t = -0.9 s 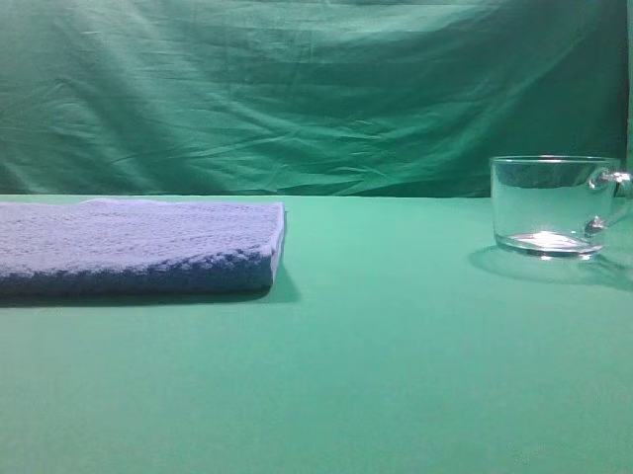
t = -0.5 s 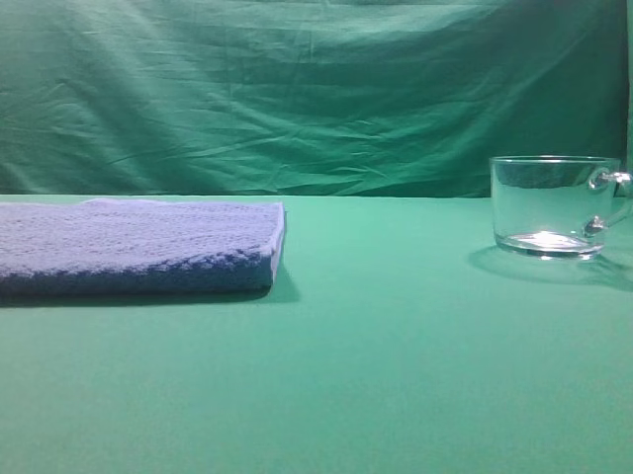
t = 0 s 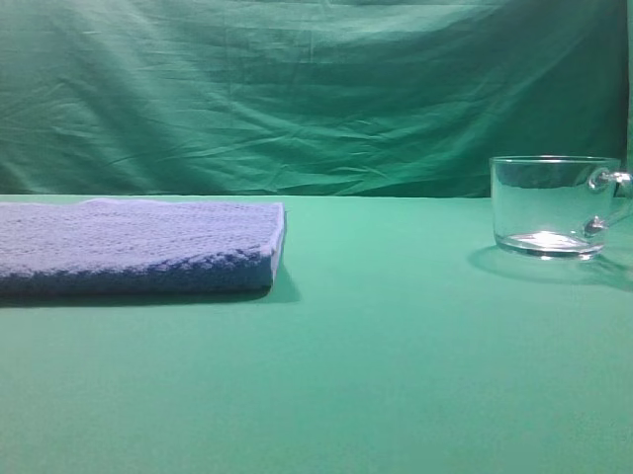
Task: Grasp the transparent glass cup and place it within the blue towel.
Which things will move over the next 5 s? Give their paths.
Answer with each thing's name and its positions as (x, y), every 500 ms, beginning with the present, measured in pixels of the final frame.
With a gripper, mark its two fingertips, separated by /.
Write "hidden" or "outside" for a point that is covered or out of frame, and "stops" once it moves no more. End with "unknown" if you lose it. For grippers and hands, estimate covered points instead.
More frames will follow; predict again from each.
transparent glass cup: (557, 205) (557, 205) (557, 205) (557, 205) (557, 205) (557, 205) (556, 205) (546, 200) (476, 172) (268, 120) (154, 122)
black robot gripper: outside outside outside outside outside outside (591, 171)/(631, 168) (593, 228)/(618, 226) (522, 182)/(542, 180) (304, 124)/(325, 124) (202, 81)/(223, 83)

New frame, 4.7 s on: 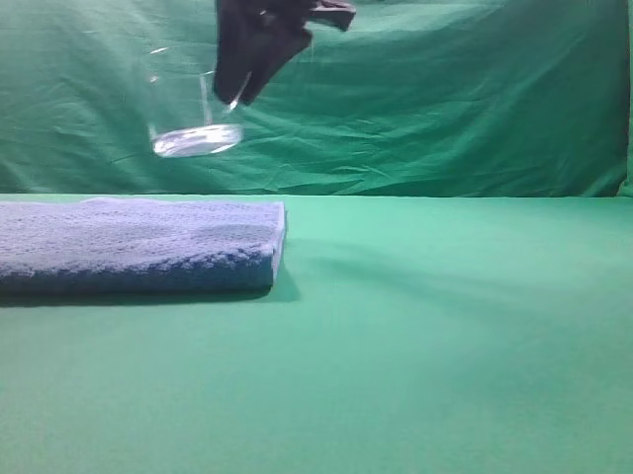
transparent glass cup: (193, 102) (133, 133) (73, 164) (25, 189) stops
black robot gripper: (226, 103)/(246, 104) (189, 69)/(209, 72) (152, 36)/(172, 40) (123, 9)/(142, 15) outside outside outside outside outside outside outside

